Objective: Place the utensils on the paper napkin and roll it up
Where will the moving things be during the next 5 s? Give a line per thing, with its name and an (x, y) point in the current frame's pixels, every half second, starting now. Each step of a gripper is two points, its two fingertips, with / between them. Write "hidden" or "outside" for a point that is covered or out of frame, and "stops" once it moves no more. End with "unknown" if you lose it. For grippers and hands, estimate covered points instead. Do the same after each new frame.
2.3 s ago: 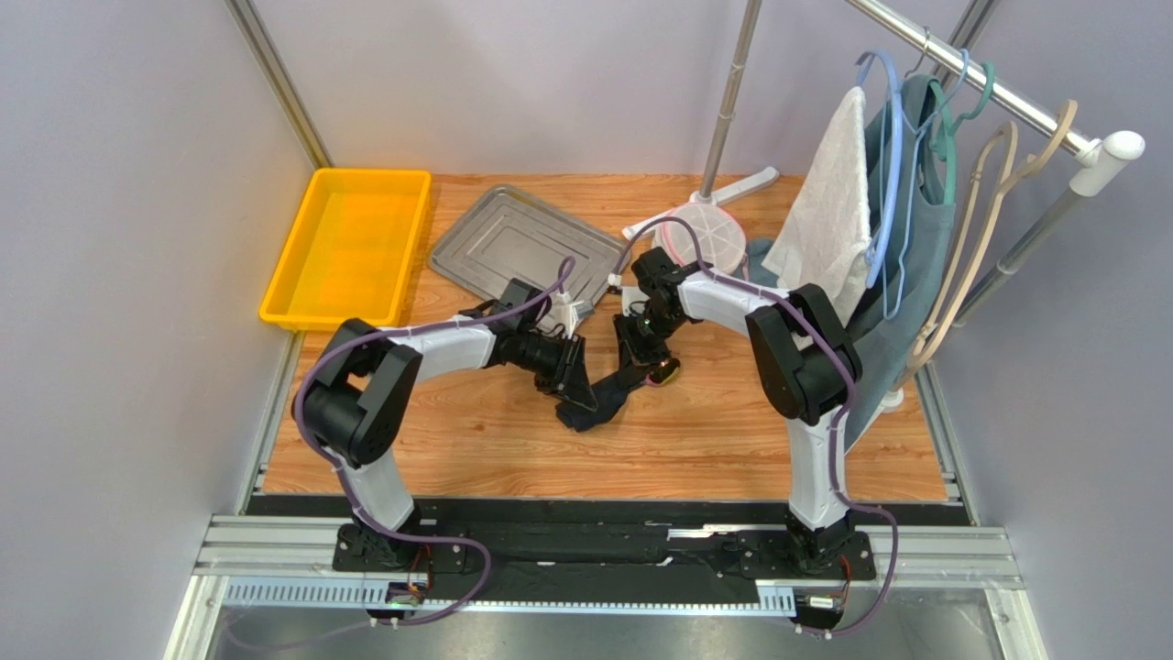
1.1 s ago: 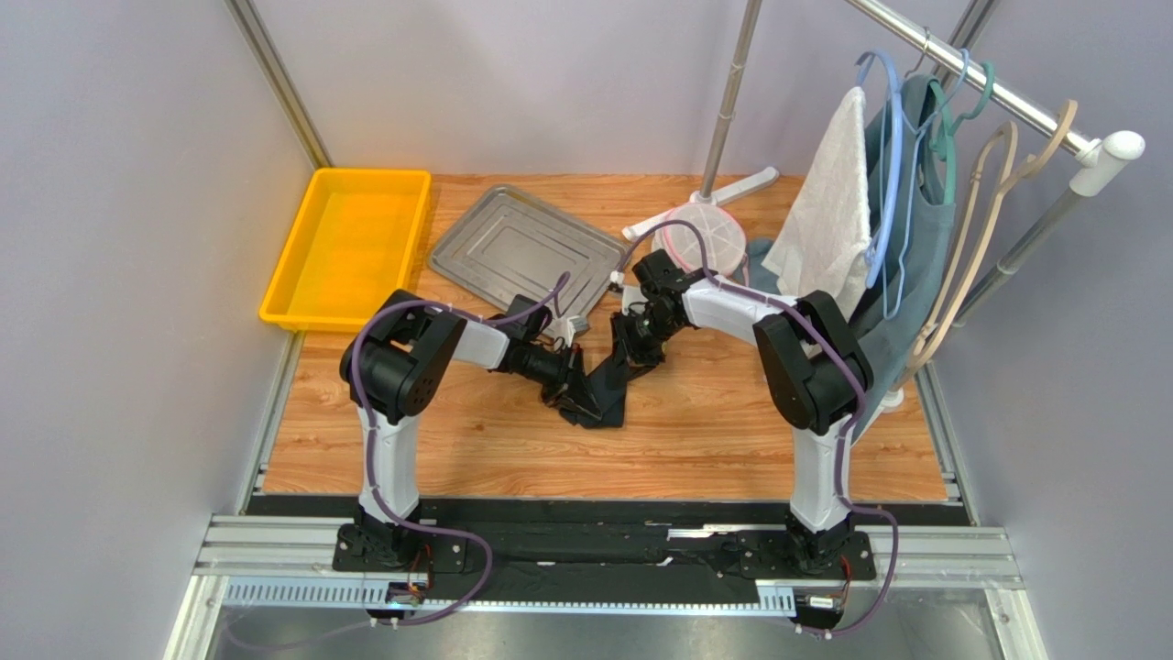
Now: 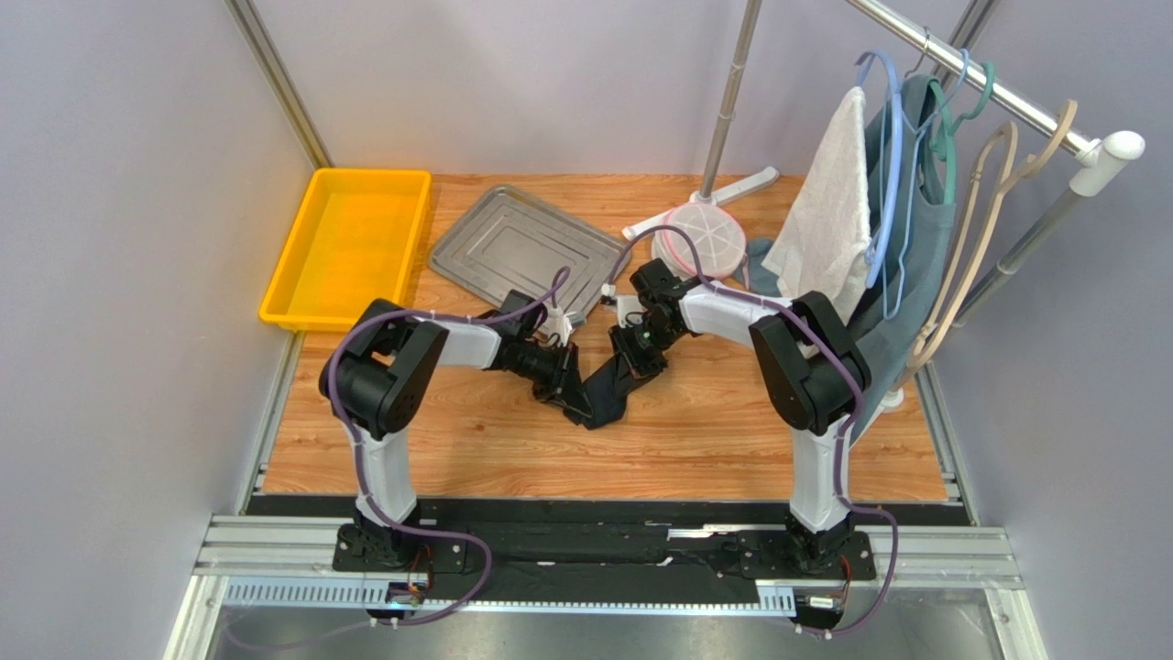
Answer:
robot's left gripper: (591, 414)/(591, 414) (611, 419)/(611, 419) (614, 416)/(616, 415) (580, 390)/(586, 389) (595, 418)/(595, 418) (616, 415)/(616, 415) (617, 414)/(617, 414) (619, 411)/(619, 411) (601, 386)/(614, 383) (539, 348)/(565, 358) (513, 325)/(544, 343)
robot's right gripper: (619, 395)/(620, 394) (619, 374)/(622, 374) (618, 382)/(621, 382) (600, 390)/(601, 389) (601, 387)/(603, 386) (636, 372)/(653, 373) (621, 369)/(636, 373) (619, 366)/(620, 366) (620, 364)/(620, 364) (618, 356)/(618, 356) (614, 345)/(614, 345)

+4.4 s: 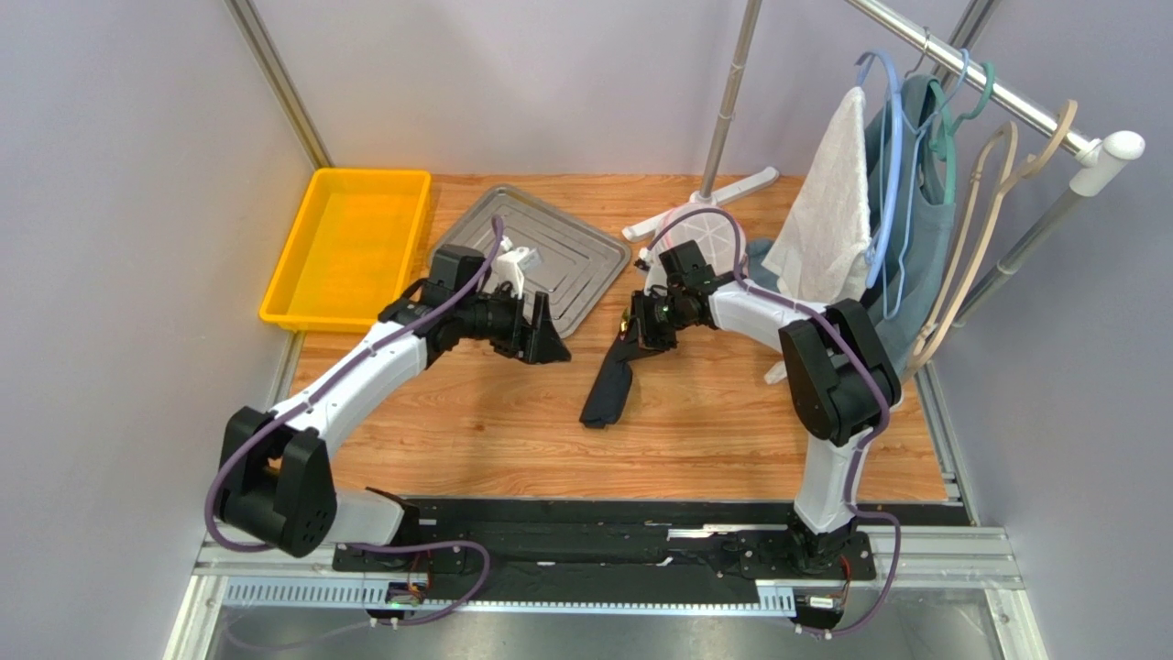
black paper napkin: (610, 383) (607, 376) (600, 369) (591, 382) (583, 397) (578, 401) (577, 392) (577, 381) (579, 376) (570, 376) (568, 372)
shiny gold spoon: (612, 365) (609, 350) (594, 331) (577, 344) (565, 360) (564, 368) (566, 363) (561, 350) (561, 347) stops
robot's left gripper: (546, 348)/(570, 357) (513, 330)/(546, 347) (522, 319)/(537, 345) (540, 345)/(546, 374) (559, 354)/(564, 379) (561, 355)/(563, 371) (563, 362)/(563, 362) (556, 346)/(556, 346) stops
robot's right gripper: (618, 358)/(618, 358) (615, 347)/(615, 347) (595, 325)/(595, 325) (578, 344)/(578, 344) (565, 360)/(565, 360) (562, 364)/(562, 364) (564, 358)/(564, 356) (604, 376)/(615, 339) (618, 371)/(618, 371) (597, 363)/(597, 363) (573, 366)/(573, 366)

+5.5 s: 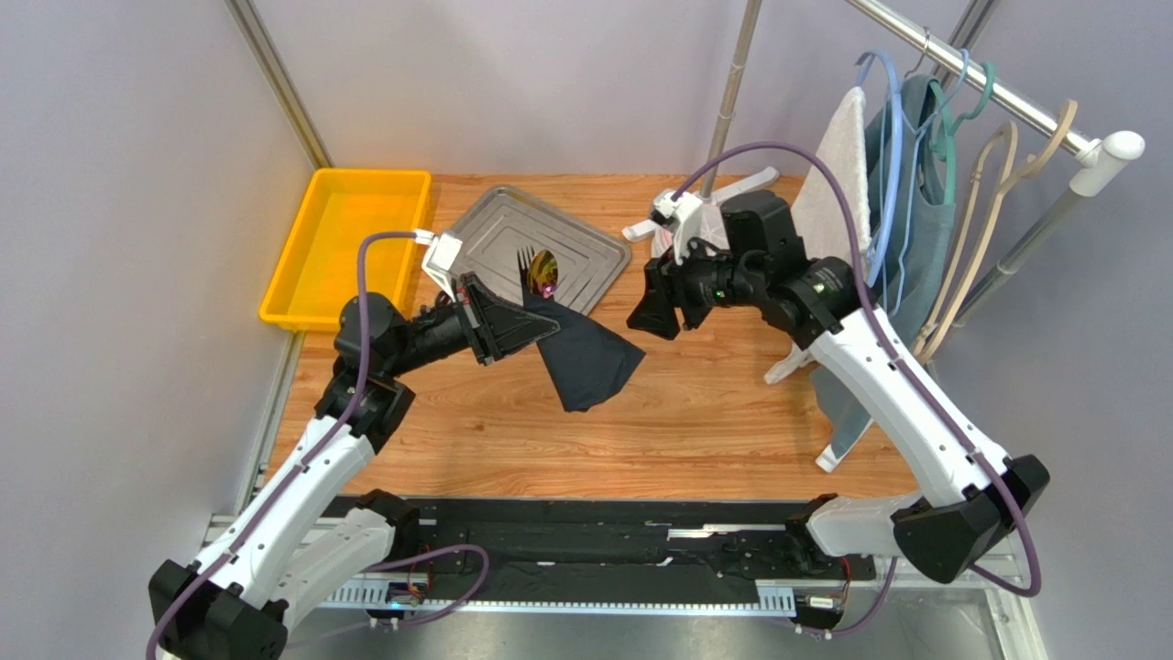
black paper napkin: (585, 356) (578, 337) (572, 335) (572, 335) (567, 334) (565, 316) stops
shiny gold spoon: (561, 323) (559, 308) (559, 306) (561, 304) (563, 306) (564, 287) stops
dark metal fork: (546, 319) (547, 304) (548, 302) (548, 301) (548, 302) (550, 283) stops
robot's left gripper: (557, 321)/(557, 321) (555, 306)/(555, 306) (559, 305)/(559, 305) (560, 301)/(560, 301) (559, 302)/(559, 302) (541, 301)/(553, 305) (556, 308)/(558, 309) stops
robot's right gripper: (627, 323)/(644, 304) (608, 345)/(631, 312) (573, 359)/(594, 331) (561, 364)/(568, 349) (558, 361)/(558, 360) (559, 339)/(559, 339) (552, 334)/(552, 334) (551, 335)/(552, 335) (553, 352)/(558, 342) stops

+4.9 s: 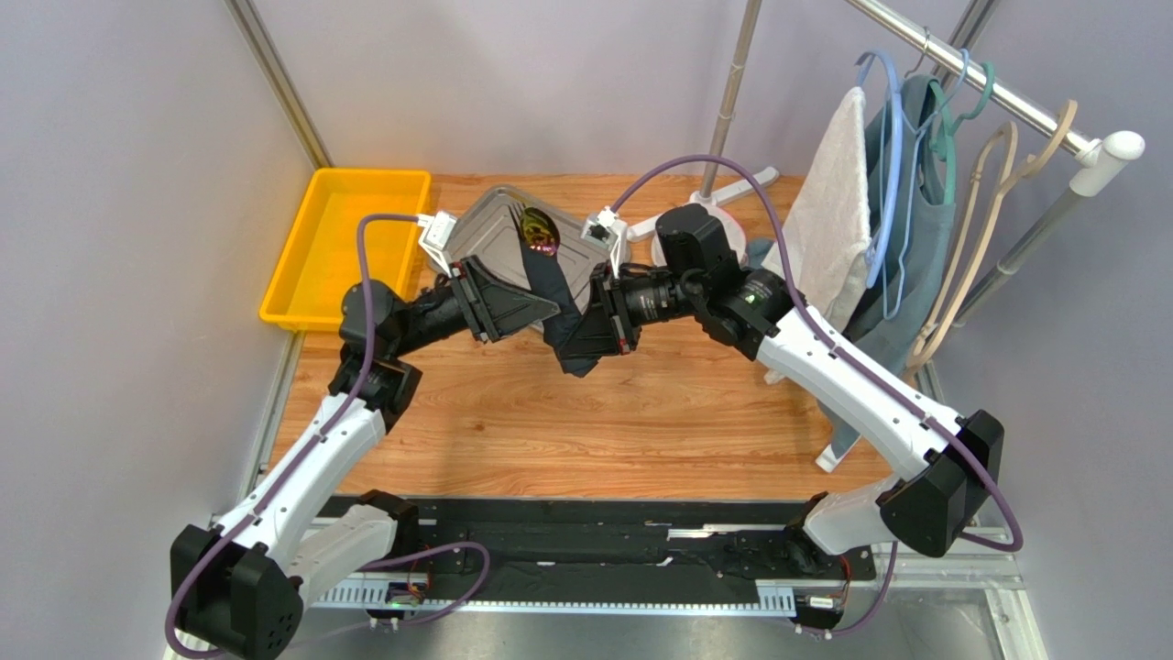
black paper napkin: (563, 315) (561, 315) (557, 315) (555, 328) (554, 337) (530, 304) (457, 240) (384, 235) (372, 253) (381, 266) (385, 271)
shiny gold spoon: (557, 288) (555, 286) (552, 287) (556, 299) (557, 307) (532, 276) (461, 216) (391, 216) (378, 236) (386, 252) (391, 260)
dark metal fork: (544, 284) (543, 284) (541, 286) (545, 296) (547, 304) (522, 274) (451, 214) (385, 214) (374, 235) (381, 251) (385, 258)
robot's left gripper: (555, 301)/(557, 304) (561, 309)/(563, 312) (564, 312)/(564, 312) (565, 326)/(565, 326) (568, 335)/(568, 335) (548, 306)/(548, 306) (473, 243)/(473, 243) (384, 235)/(384, 235) (380, 258)/(380, 258) (393, 281)/(393, 281) (396, 283)/(396, 283)
robot's right gripper: (560, 351)/(560, 350) (558, 350)/(559, 350) (554, 351)/(554, 350) (557, 310)/(571, 291) (541, 299)/(541, 299) (559, 319)/(578, 297) (588, 312)/(613, 293) (587, 318)/(612, 300) (585, 324)/(609, 309) (583, 329)/(606, 316) (582, 330)/(605, 318)

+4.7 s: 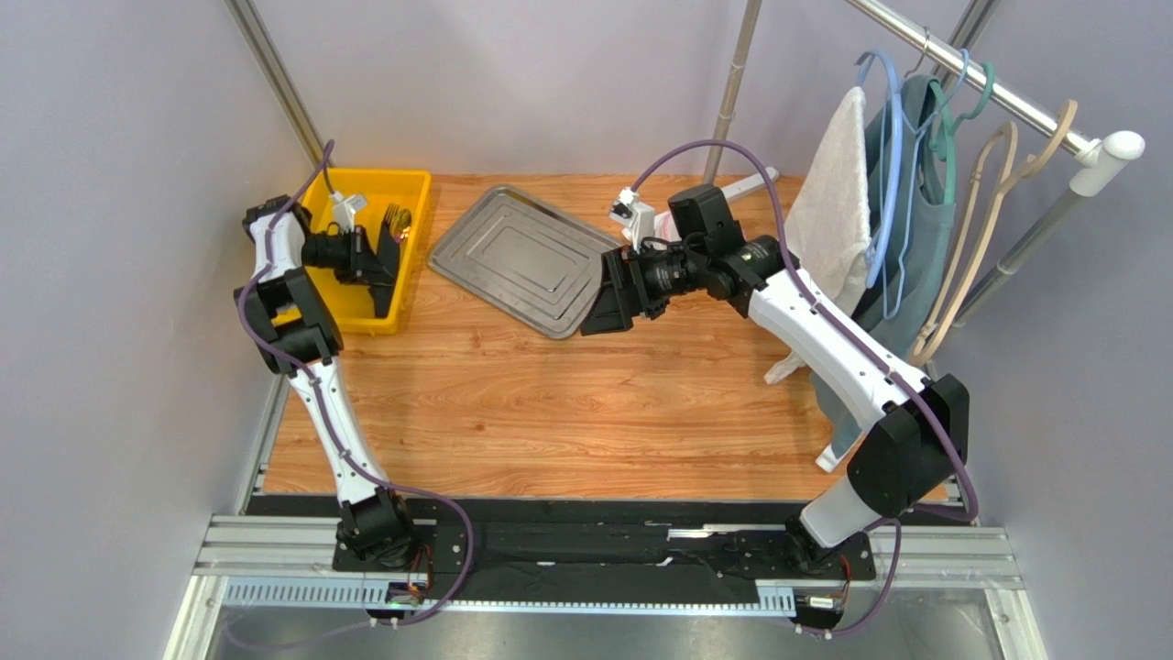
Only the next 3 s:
robot's left gripper: (395, 283)/(395, 283) (396, 283)/(396, 283) (390, 288)/(396, 286) (374, 282)/(386, 280) (375, 282)/(380, 281) (374, 284)/(388, 282) (318, 198)/(362, 201)
robot's right gripper: (583, 329)/(606, 317) (581, 331)/(604, 320) (581, 331)/(604, 320) (581, 331)/(604, 320) (581, 332)/(604, 321) (583, 331)/(606, 320) (616, 297)/(651, 282)

